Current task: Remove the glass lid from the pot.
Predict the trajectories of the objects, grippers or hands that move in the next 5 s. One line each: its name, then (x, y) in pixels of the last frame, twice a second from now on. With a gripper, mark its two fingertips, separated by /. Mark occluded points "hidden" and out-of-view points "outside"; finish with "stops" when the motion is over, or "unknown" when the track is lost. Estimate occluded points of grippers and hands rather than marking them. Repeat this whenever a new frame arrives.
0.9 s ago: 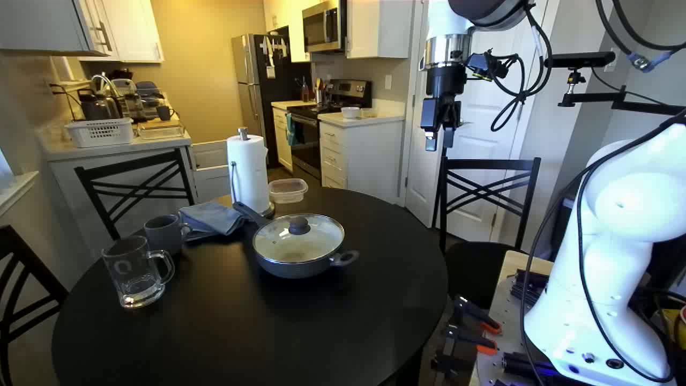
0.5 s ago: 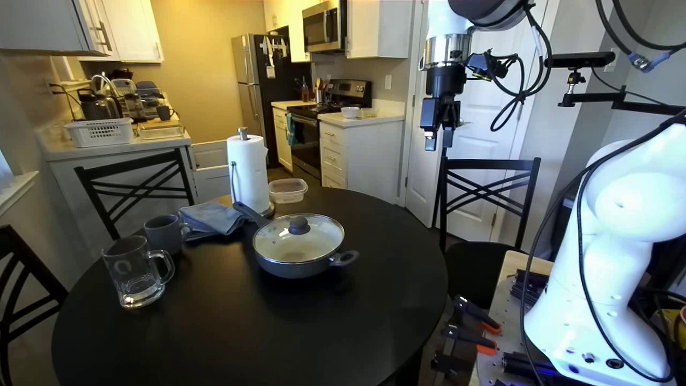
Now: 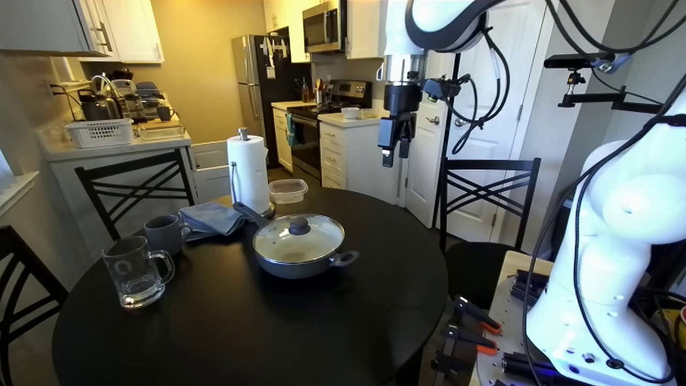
gripper: (405, 157)/(390, 165) (362, 181)/(347, 194) (334, 192)/(318, 206) (332, 194)/(316, 208) (326, 207)/(312, 222) (314, 218)/(301, 234) (306, 212)/(293, 227) (305, 212)/(292, 226) (304, 213)/(291, 226) (306, 213)/(293, 226) (306, 218)/(296, 228)

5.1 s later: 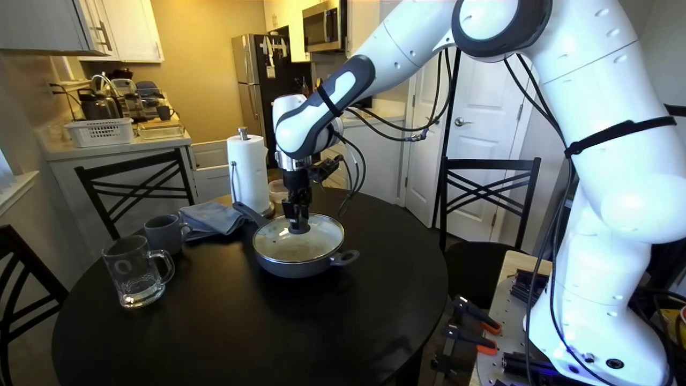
glass lid with gray knob: (299, 237) (299, 237) (294, 236) (302, 229) (322, 220) (342, 211) (371, 211) (383, 213) (384, 224) (381, 227) (379, 231)
gripper: (305, 219)/(296, 228) (305, 220)/(297, 228) (301, 219)/(293, 227) (297, 213)/(290, 222) (312, 203)/(304, 210) (347, 195)/(338, 199) (378, 197)/(367, 201) (390, 199)/(380, 202) (390, 211)/(380, 215) (385, 220)/(375, 225) (384, 214)/(368, 221)

